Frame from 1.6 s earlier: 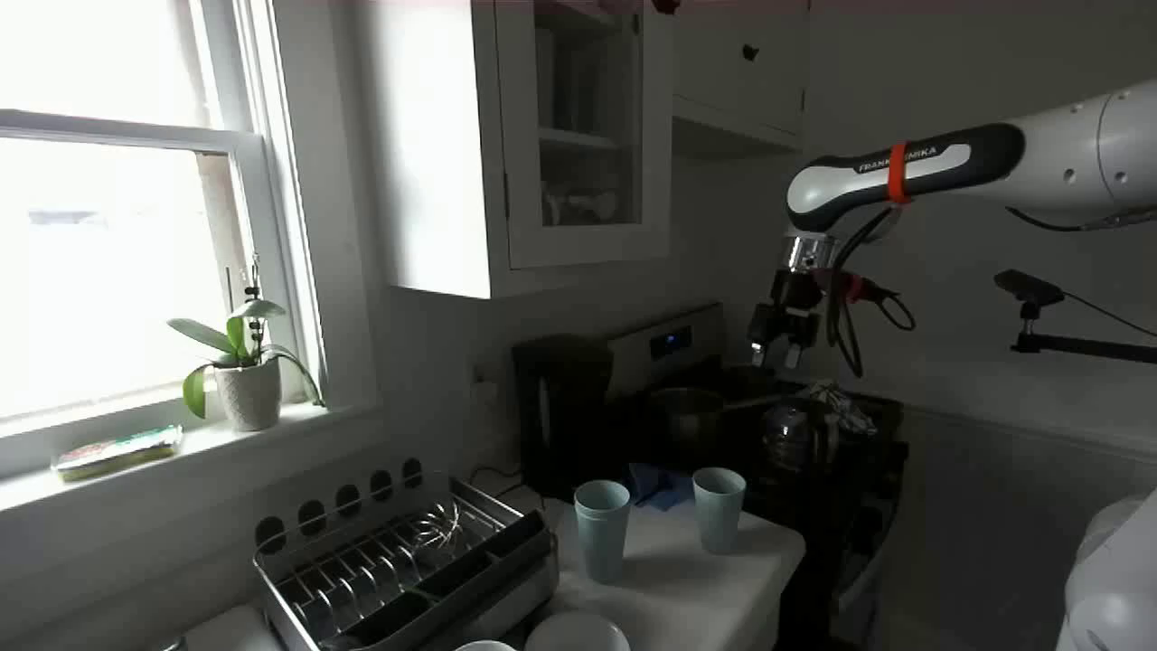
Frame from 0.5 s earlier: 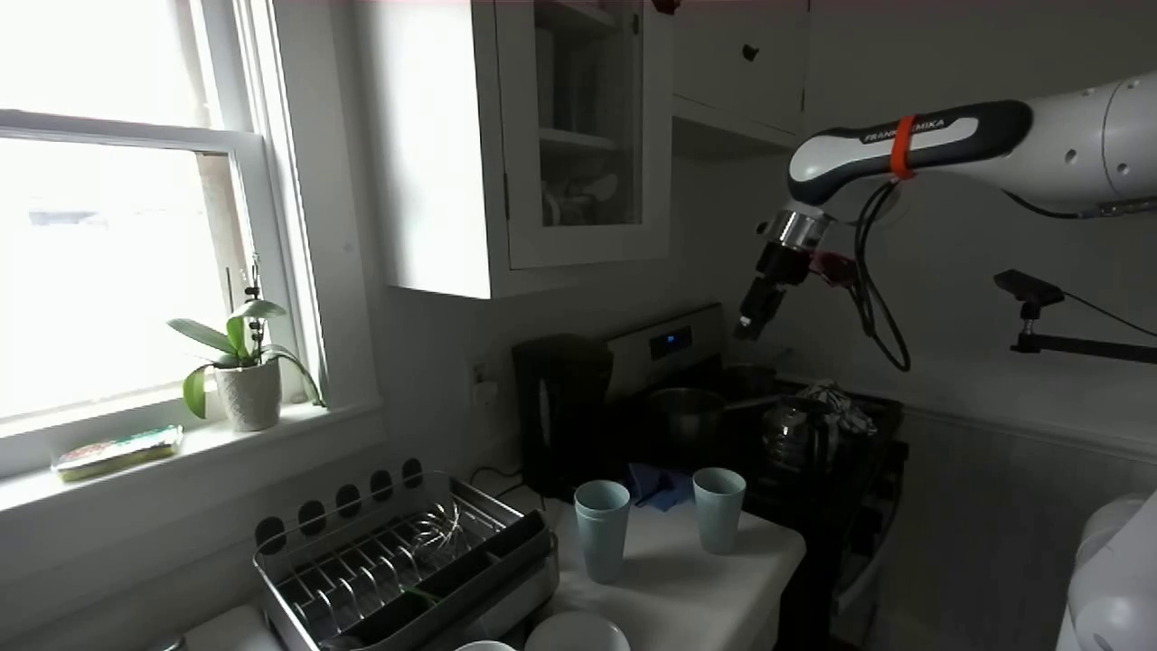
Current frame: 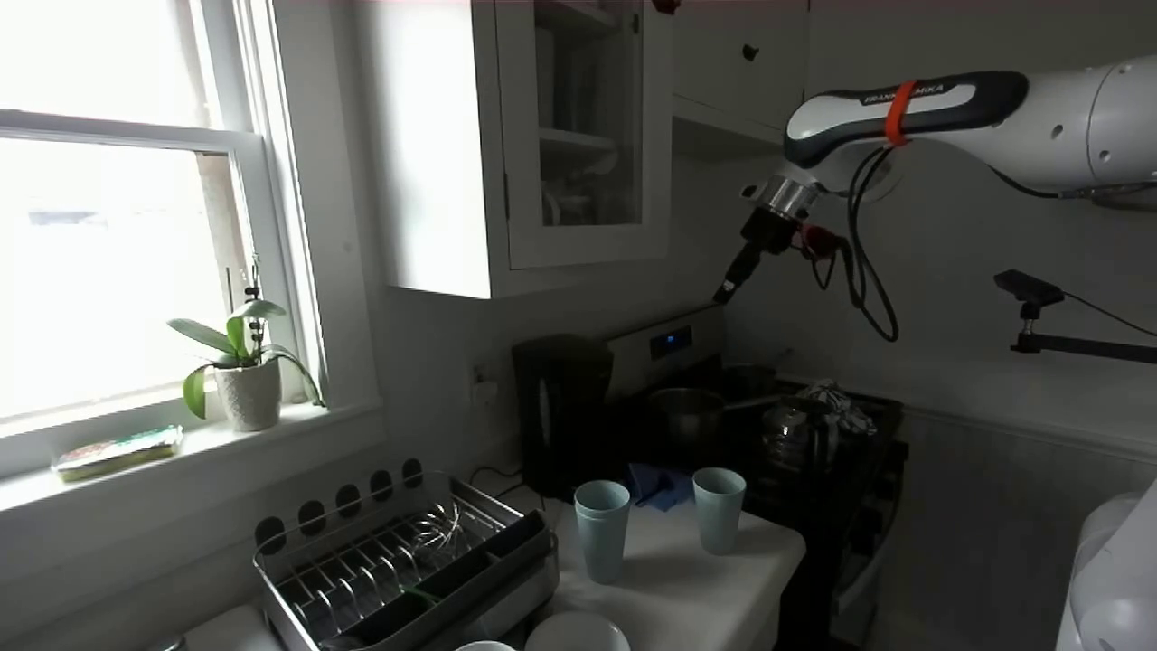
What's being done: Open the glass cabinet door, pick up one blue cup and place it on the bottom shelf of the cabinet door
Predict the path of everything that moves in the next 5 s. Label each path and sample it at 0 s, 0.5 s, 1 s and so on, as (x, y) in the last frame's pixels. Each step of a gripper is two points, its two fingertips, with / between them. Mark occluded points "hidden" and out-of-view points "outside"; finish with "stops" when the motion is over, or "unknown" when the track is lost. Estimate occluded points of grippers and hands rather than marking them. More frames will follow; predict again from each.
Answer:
white glass cabinet door: (588, 128) (588, 128) (588, 128) (588, 128) (588, 128) (592, 129) (598, 130) (604, 130) (614, 132) stops
gripper: (722, 302)/(718, 302) (717, 295)/(714, 295) (704, 274)/(706, 274) (688, 264)/(698, 262) (674, 252)/(687, 250) (662, 248)/(679, 246) (660, 251)/(681, 247) (680, 252)/(713, 240) (694, 250)/(731, 230) (726, 259)/(775, 224) (740, 258)/(797, 212)

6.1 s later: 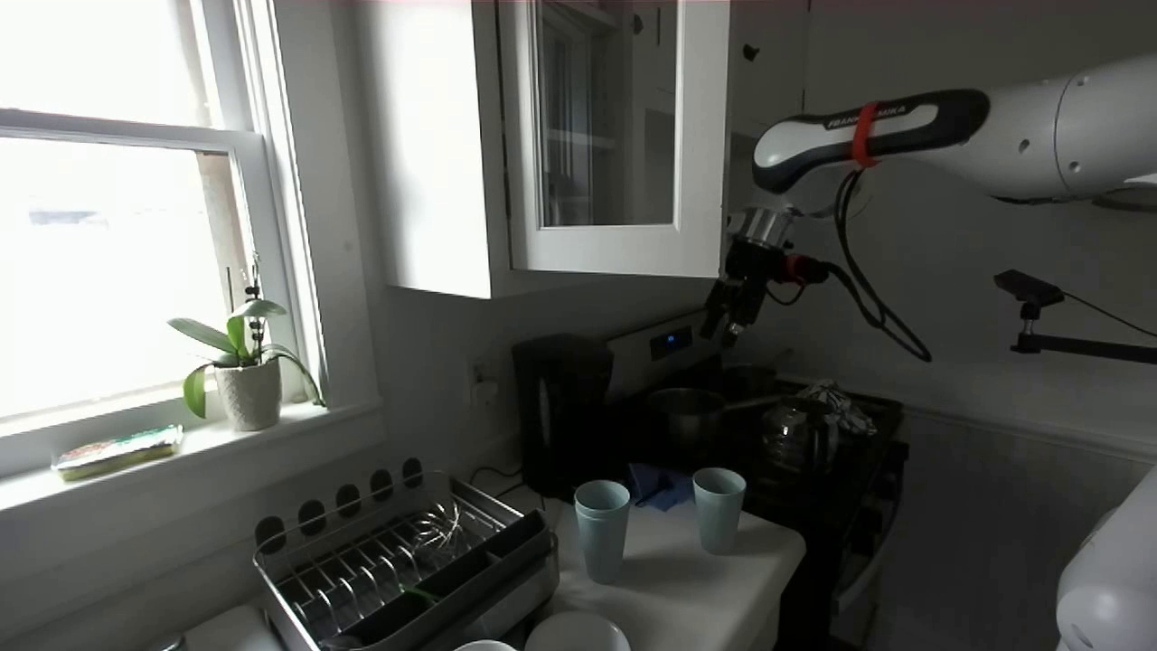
light blue cup: (718, 510) (718, 510) (718, 510) (718, 510) (718, 510) (718, 510) (719, 505) (720, 483) (721, 430) (722, 356) (722, 316)
gripper: (706, 338)/(725, 346) (707, 347)/(723, 358) (709, 379)/(718, 390) (722, 425)/(723, 439) (729, 459)/(727, 477) (726, 467)/(723, 483) (724, 480)/(723, 486) (720, 465)/(719, 466) (722, 420)/(722, 421) (729, 328)/(729, 328) (732, 290)/(732, 291)

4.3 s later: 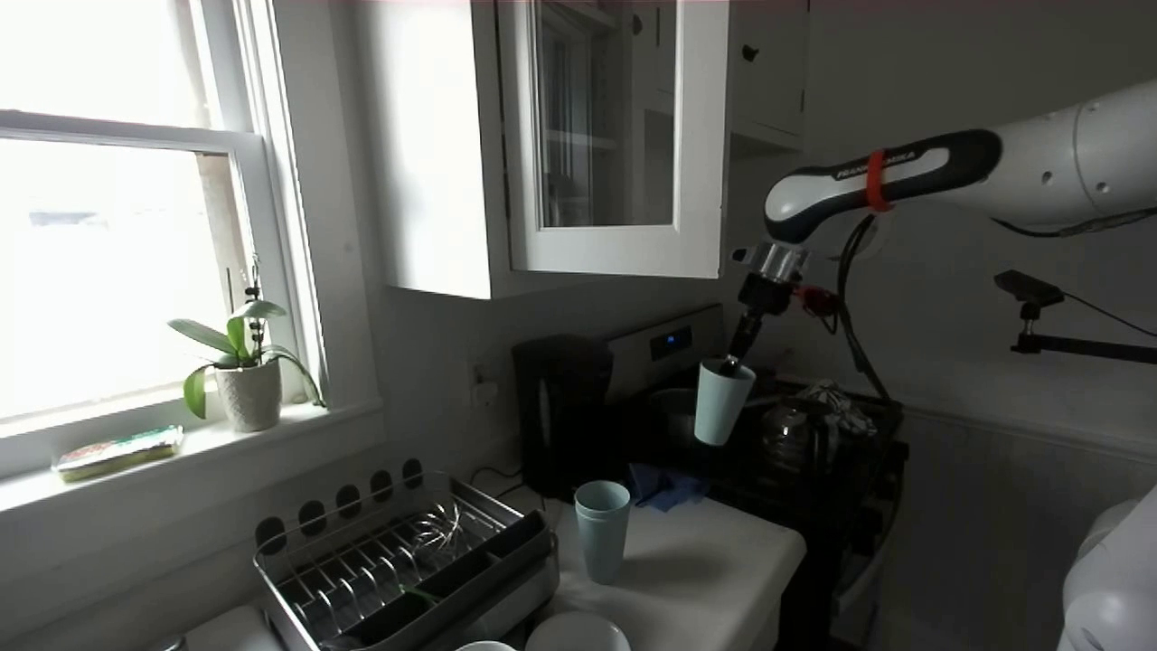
light blue cup: (721, 401) (723, 312) (721, 320) (712, 278) (703, 236) (691, 201) (665, 192) (650, 197) (634, 202) (620, 207) (613, 210)
gripper: (726, 375)/(726, 375) (733, 281)/(733, 282) (731, 293)/(731, 293) (729, 273)/(729, 274) (718, 230)/(717, 230) (690, 200)/(690, 200) (669, 186)/(669, 186) (649, 187)/(649, 186) (632, 194)/(631, 193) (619, 201)/(619, 200) (613, 204)/(612, 204)

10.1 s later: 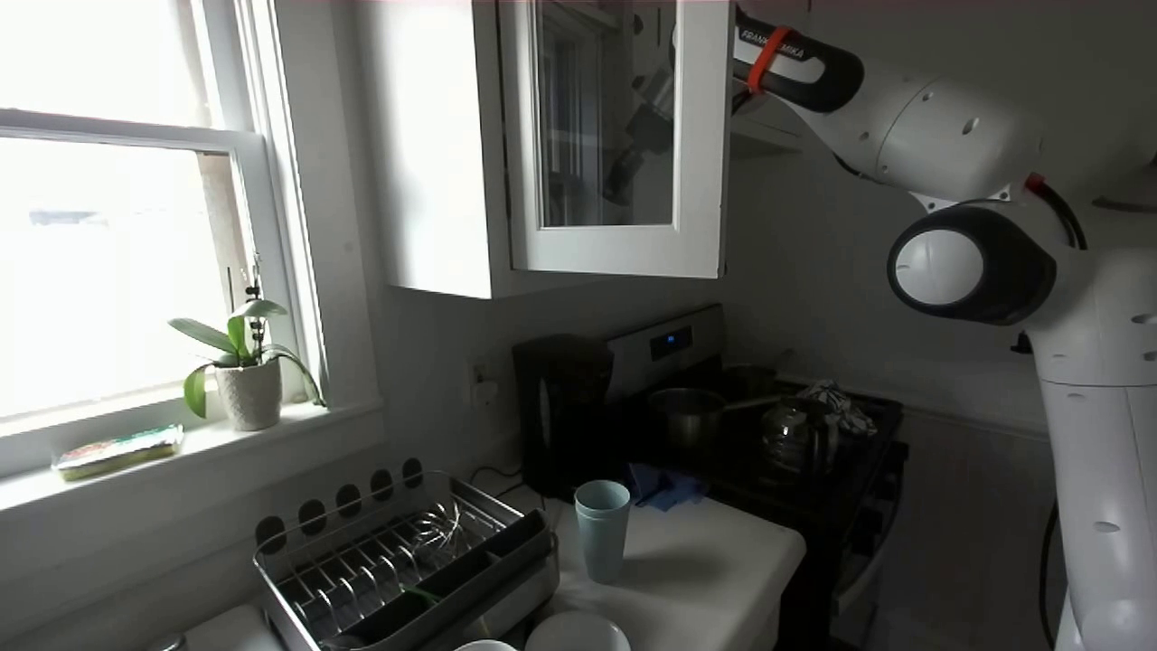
light blue cup: (597, 213) (603, 209) (625, 204) (623, 206) (621, 208) stops

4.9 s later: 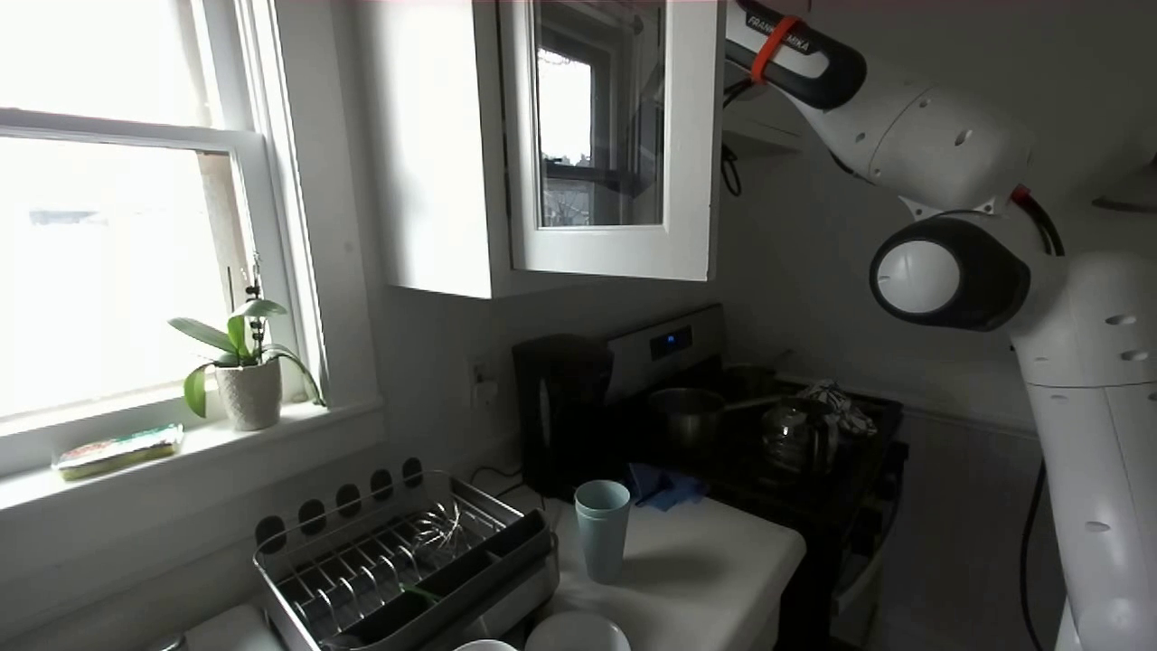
light blue cup: (616, 203) (607, 207) (602, 213) (598, 217) (597, 218) (596, 215) (595, 210) stops
gripper: (610, 215)/(609, 214) (606, 208)/(604, 208) (601, 209)/(589, 208) (588, 203)/(580, 202) (583, 204)/(579, 204) (587, 206)/(581, 205) (591, 203)/(573, 197) (588, 204)/(586, 203) (596, 207)/(595, 206) (599, 201)/(588, 195) (594, 198)/(569, 186)

